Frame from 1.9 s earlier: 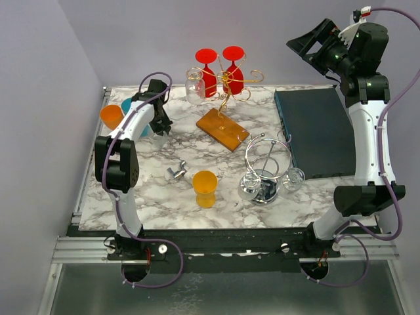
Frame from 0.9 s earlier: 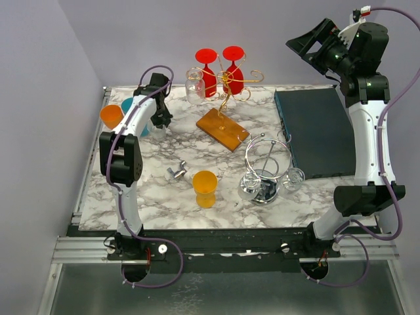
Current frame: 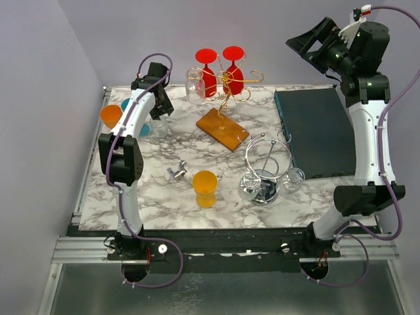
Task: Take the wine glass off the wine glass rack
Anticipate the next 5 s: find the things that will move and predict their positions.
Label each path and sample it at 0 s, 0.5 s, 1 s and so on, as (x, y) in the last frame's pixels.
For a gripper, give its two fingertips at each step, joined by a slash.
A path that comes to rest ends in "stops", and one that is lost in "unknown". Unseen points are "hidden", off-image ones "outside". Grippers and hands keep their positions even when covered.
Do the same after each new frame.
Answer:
robot's left gripper: (160, 119)/(168, 115) (153, 110)/(165, 104) (152, 86)/(163, 77) (176, 91)/(182, 80) (185, 83)/(188, 73) (187, 83)/(189, 76) (191, 79)/(192, 75) stops
robot's right gripper: (289, 42)/(304, 54) (281, 34)/(293, 46) (272, 41)/(282, 54) (264, 47)/(274, 60) (264, 47)/(274, 60) (267, 44)/(277, 56) (267, 45)/(277, 58) stops

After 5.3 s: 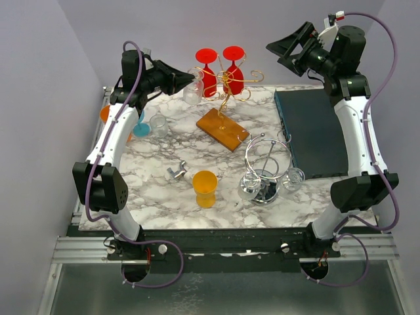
clear wine glass: (194, 87) (194, 87) (194, 87) (194, 86) (192, 86) (191, 85) (191, 85) (192, 82) (196, 81) (200, 82) (203, 84)
robot's left gripper: (193, 78)/(193, 76) (193, 77)/(193, 76) (194, 77)/(194, 76) (193, 76)/(193, 75) (189, 75)/(189, 74) (188, 74)/(188, 73) (188, 74)/(188, 73) (188, 70)/(188, 69) (192, 68)/(192, 68) (197, 70)/(197, 70) (200, 72)/(200, 71)

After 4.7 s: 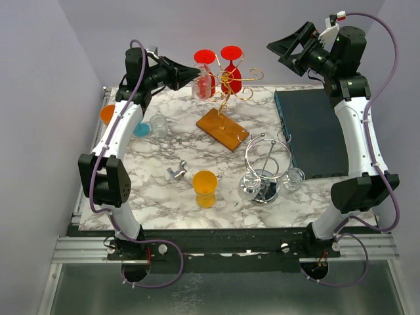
clear wine glass: (201, 83) (204, 85) (203, 90) (198, 102) (187, 106) (188, 86) (206, 48) (219, 44) (227, 46) (235, 49) (243, 52)
robot's left gripper: (199, 71)/(199, 70) (201, 74)/(201, 73) (201, 79)/(201, 78) (198, 92)/(198, 92) (186, 98)/(187, 97) (183, 75)/(183, 74) (200, 37)/(200, 36) (206, 30)/(206, 29) (215, 34)/(215, 33) (218, 37)/(217, 36) (221, 63)/(215, 46)
robot's right gripper: (270, 46)/(281, 58) (270, 46)/(280, 58) (271, 45)/(282, 58) (269, 50)/(280, 62) (257, 52)/(268, 63) (238, 58)/(248, 67) (238, 49)/(241, 59) (238, 49)/(237, 60) (241, 50)/(234, 59) (241, 54)/(239, 56) (249, 56)/(249, 56)

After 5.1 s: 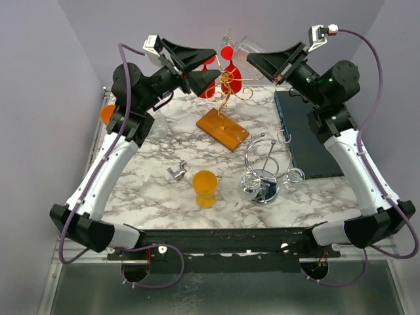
clear wine glass: (244, 52) (204, 80) (163, 112) (151, 137) (154, 148) (159, 152) (161, 154) stops
robot's left gripper: (218, 69)/(214, 50) (165, 89)/(179, 74) (100, 87)/(119, 66) (95, 92)/(114, 72) (101, 94)/(121, 75) (103, 94)/(123, 75) (104, 92)/(125, 74) (107, 92)/(128, 74) stops
robot's right gripper: (250, 55)/(250, 55) (224, 64)/(225, 64) (163, 118)/(164, 118) (149, 149)/(149, 149) (148, 147)/(149, 146) (152, 153)/(152, 153) (156, 156)/(157, 155) (160, 159)/(161, 158) (163, 162)/(163, 162) (163, 164)/(164, 163) (161, 165)/(166, 161)

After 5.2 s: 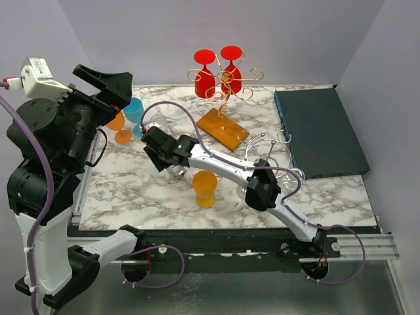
robot's left gripper: (109, 91)/(130, 73) (109, 91)/(130, 73) (110, 92)/(132, 74) (110, 92)/(132, 74) (113, 92)/(134, 74) (121, 87)/(141, 69) (127, 74)/(146, 54) (160, 63)/(180, 44) (169, 60)/(178, 44) (184, 61)/(187, 53) (194, 60)/(196, 55)
robot's right gripper: (158, 165)/(167, 159) (156, 164)/(168, 155) (151, 161)/(165, 152) (150, 160)/(164, 151) (145, 154)/(162, 143) (141, 141)/(161, 130) (161, 104)/(186, 96) (233, 53)/(254, 56) (248, 56)/(264, 63) stops

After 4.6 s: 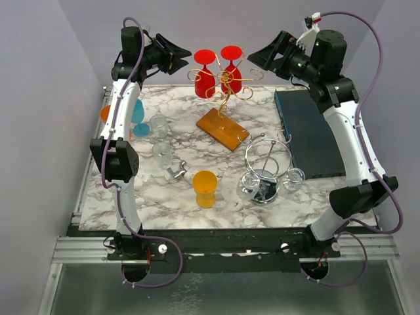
red wine glass: (205, 74) (204, 74) (203, 73) (206, 70) (208, 68) (210, 66) (211, 65) (211, 66) (211, 66) (211, 69) (212, 73)
robot's left gripper: (187, 61)/(190, 53) (195, 60)/(196, 56) (197, 56)/(197, 56) (198, 53)/(198, 53) (200, 51)/(200, 51) (200, 46)/(200, 46) (202, 47)/(202, 47) (202, 51)/(202, 51) (201, 49)/(201, 49) (205, 49)/(205, 49) (206, 54)/(206, 54)

